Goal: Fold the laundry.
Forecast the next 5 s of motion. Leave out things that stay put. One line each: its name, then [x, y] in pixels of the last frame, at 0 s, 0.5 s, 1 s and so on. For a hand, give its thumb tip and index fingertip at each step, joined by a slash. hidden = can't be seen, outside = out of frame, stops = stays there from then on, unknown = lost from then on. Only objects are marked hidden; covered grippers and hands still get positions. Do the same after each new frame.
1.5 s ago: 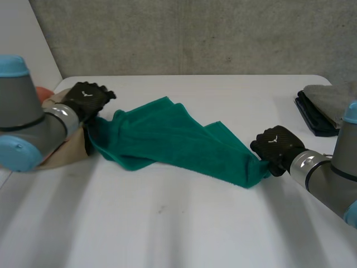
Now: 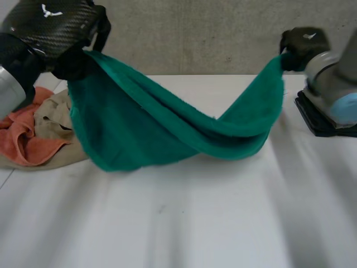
green towel: [170, 123] [178, 138] [186, 154] [195, 160] [205, 129] [214, 129] [216, 142] [213, 151] [211, 159] [204, 107] [198, 82]
left robot hand: [85, 66]/[96, 52] [90, 88]/[99, 76] [94, 110]/[102, 99] [101, 128]/[107, 119] [114, 129]/[119, 119] [120, 132]/[125, 122] [117, 148]/[123, 138] [111, 172]/[118, 162] [105, 195]/[114, 185] [100, 135]/[107, 126] [99, 105]/[104, 96]
right robot hand: [283, 66]/[281, 54] [291, 98]/[286, 86] [298, 131]/[291, 119] [301, 154]/[292, 143] [286, 138]/[277, 129] [291, 154]/[277, 128] [306, 176]/[290, 145] [320, 189]/[306, 168] [334, 202]/[321, 190] [322, 135]/[313, 125] [310, 100]/[303, 91]

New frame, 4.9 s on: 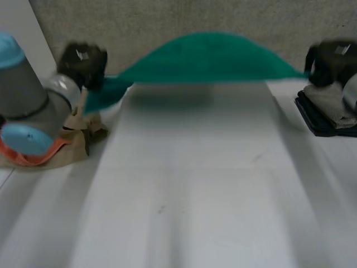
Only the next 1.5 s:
green towel: [198, 66] [199, 131] [201, 141] [211, 185]
left robot hand: [96, 87]/[102, 79] [106, 157]/[109, 147] [93, 167]/[98, 159] [65, 222]/[77, 212]
right robot hand: [313, 82]/[307, 73] [302, 154]/[295, 145] [315, 162]/[307, 153] [351, 199]/[336, 186]

